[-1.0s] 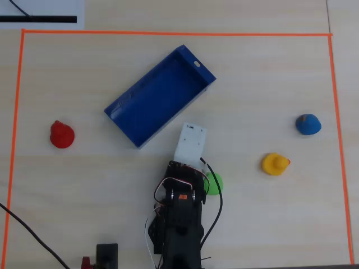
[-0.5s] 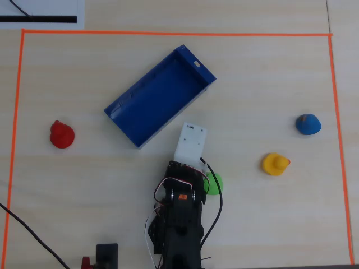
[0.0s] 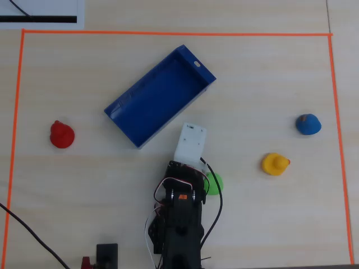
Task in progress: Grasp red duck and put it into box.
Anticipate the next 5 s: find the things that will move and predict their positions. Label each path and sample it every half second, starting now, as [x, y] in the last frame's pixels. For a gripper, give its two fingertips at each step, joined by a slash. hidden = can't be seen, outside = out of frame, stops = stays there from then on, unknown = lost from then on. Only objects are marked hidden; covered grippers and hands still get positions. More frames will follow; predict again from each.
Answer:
gripper: [183, 167]/[183, 167] [183, 167]/[183, 167] [182, 167]/[182, 167] [180, 166]/[180, 166] [192, 130]/[177, 124] [119, 141]/[93, 138] [82, 132]/[51, 129] [66, 139]/[36, 138] [66, 137]/[37, 137] [69, 131]/[41, 131] [68, 128]/[63, 127]

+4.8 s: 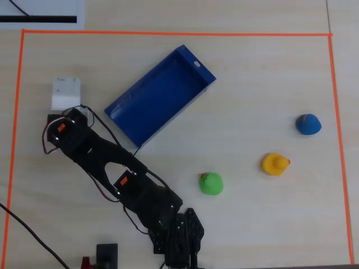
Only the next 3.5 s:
gripper: [71, 130]/[57, 130] [75, 121]/[71, 121] [155, 67]/[151, 66] [162, 110]/[154, 108] [179, 98]/[178, 98] [177, 150]/[177, 150] [178, 166]/[178, 166] [179, 166]/[175, 165]

